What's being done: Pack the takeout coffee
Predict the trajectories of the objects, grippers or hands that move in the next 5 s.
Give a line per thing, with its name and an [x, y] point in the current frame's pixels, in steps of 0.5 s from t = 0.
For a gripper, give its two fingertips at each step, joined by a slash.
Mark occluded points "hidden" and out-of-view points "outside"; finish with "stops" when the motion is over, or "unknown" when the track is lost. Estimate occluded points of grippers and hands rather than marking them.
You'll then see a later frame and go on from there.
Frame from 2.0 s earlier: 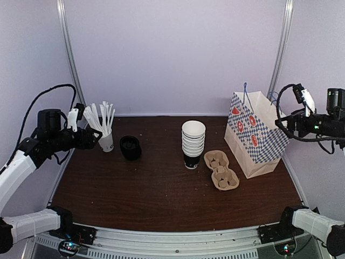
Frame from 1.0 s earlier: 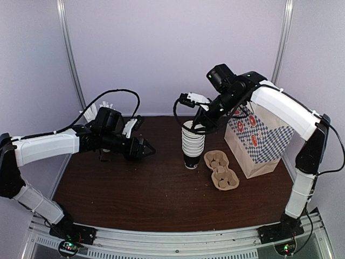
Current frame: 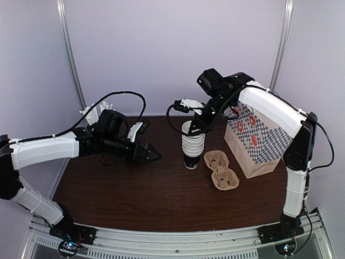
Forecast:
black paper coffee cup: [193, 137] [193, 137] [194, 137] [196, 136] [196, 130] [200, 107] [186, 163] [176, 182] [173, 184] stops
robot's left gripper: [149, 154]/[161, 157] [148, 154]/[160, 157] [149, 154]/[161, 157] [160, 149]/[172, 145] [173, 134]/[183, 125] [163, 136]/[176, 131] [133, 131]/[149, 132] [122, 140]/[137, 142] [121, 141]/[136, 142] [112, 139]/[126, 142] [110, 139]/[121, 141]
robot's right gripper: [190, 134]/[192, 130] [190, 137]/[191, 134] [192, 138]/[192, 136] [193, 133]/[193, 133] [194, 127]/[194, 127] [203, 105]/[203, 105] [190, 163]/[190, 163] [174, 182]/[174, 182] [172, 190]/[171, 184] [192, 164]/[191, 155] [219, 161]/[219, 153]

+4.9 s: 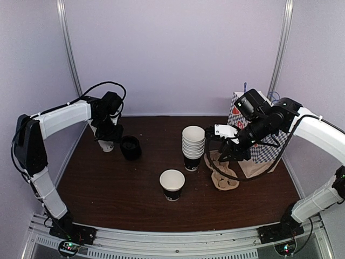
black plastic lid: [129, 144] [129, 144] [129, 144] [129, 144] [130, 144] [134, 128] [140, 107] [147, 151] [148, 162] stops
robot's left gripper: [109, 140]/[120, 142] [117, 136]/[125, 137] [118, 138]/[125, 139] [120, 140]/[124, 141] [121, 141]/[123, 141] [121, 132]/[123, 132] [133, 107]/[135, 107] [139, 100]/[139, 99] [129, 135]/[138, 135] [142, 141]/[157, 147] [146, 145]/[159, 155]
robot's right gripper: [219, 161]/[219, 153] [218, 162]/[217, 154] [217, 162]/[216, 154] [217, 162]/[216, 153] [216, 162]/[216, 154] [215, 163]/[214, 155] [199, 139]/[199, 127] [172, 117]/[172, 116] [200, 126]/[198, 118] [226, 158]/[224, 143] [232, 161]/[231, 146]

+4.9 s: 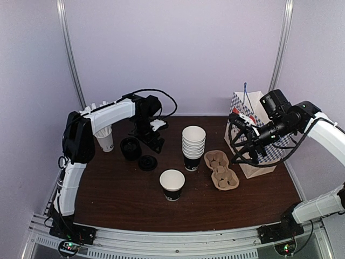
black plastic lid: [147, 163] [147, 163] [148, 165] [149, 168] [149, 161] [162, 168] [170, 171] [171, 176] [171, 179] stops
robot's left gripper: [146, 143]/[159, 153] [144, 152]/[156, 163] [143, 159]/[154, 169] [143, 165]/[153, 174] [141, 159]/[152, 169] [164, 161]/[170, 177] [165, 161]/[170, 177] [166, 167]/[171, 183] [167, 169]/[172, 185] [168, 170]/[172, 187] [168, 171]/[173, 187]

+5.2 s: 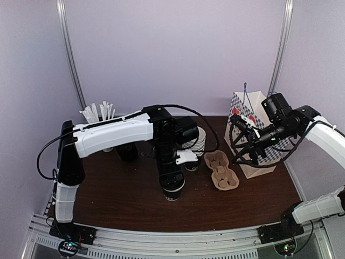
robot's left gripper: [168, 171]/[173, 188] [168, 170]/[173, 187] [169, 167]/[174, 186] [167, 155]/[174, 176] [150, 162]/[164, 173] [152, 170]/[167, 172] [159, 172]/[171, 172] [161, 176]/[173, 175] [162, 177]/[174, 176] [156, 173]/[171, 175] [153, 169]/[166, 171]
robot's right gripper: [232, 162]/[232, 147] [232, 163]/[232, 148] [233, 163]/[233, 148] [231, 162]/[231, 149] [218, 171]/[219, 162] [195, 179]/[200, 178] [185, 176]/[189, 176] [182, 178]/[185, 179] [183, 180]/[186, 180] stops

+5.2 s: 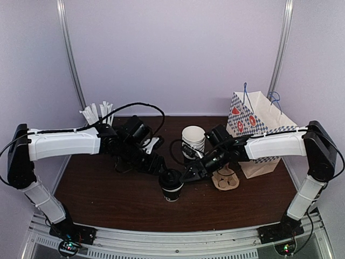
robot's left gripper: [155, 171]/[167, 173] [159, 175]/[168, 176] [161, 175]/[170, 176] [163, 175]/[171, 175] [162, 176]/[172, 177] [163, 178]/[171, 179] [163, 173]/[173, 174] [160, 171]/[172, 175] [149, 166]/[162, 166] [148, 178]/[158, 177] [151, 179]/[161, 177]
robot's right gripper: [180, 181]/[184, 182] [179, 184]/[182, 185] [180, 184]/[182, 185] [179, 185]/[182, 187] [179, 187]/[181, 188] [177, 191]/[180, 192] [179, 193]/[183, 192] [182, 187]/[186, 184] [185, 188]/[189, 184] [181, 179]/[186, 174] [179, 180]/[184, 171]

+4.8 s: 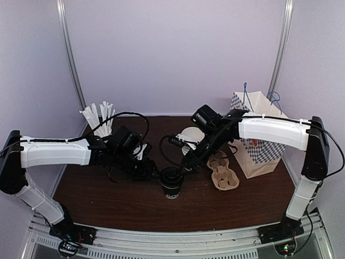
black paper coffee cup: [171, 183] [172, 183] [172, 183] [173, 183] [174, 182] [175, 180] [173, 181] [163, 183] stops
black plastic lid: [171, 176] [172, 176] [172, 176] [173, 175] [175, 174] [176, 173] [172, 174] [161, 177] [163, 176] stops
robot's left gripper: [151, 179]/[161, 177] [153, 178]/[162, 176] [157, 176]/[163, 175] [160, 179]/[163, 178] [163, 178]/[165, 177] [162, 174]/[165, 173] [150, 176]/[160, 174] [150, 169]/[161, 169] [151, 171]/[161, 171] [154, 173]/[162, 172] [155, 173]/[162, 172]
robot's right gripper: [179, 175]/[185, 167] [177, 182]/[182, 172] [176, 181]/[182, 170] [175, 181]/[180, 171] [177, 181]/[183, 170] [186, 182]/[191, 171] [187, 176]/[192, 171] [185, 176]/[190, 172] [181, 181]/[186, 179] [175, 178]/[180, 178] [174, 178]/[179, 178]

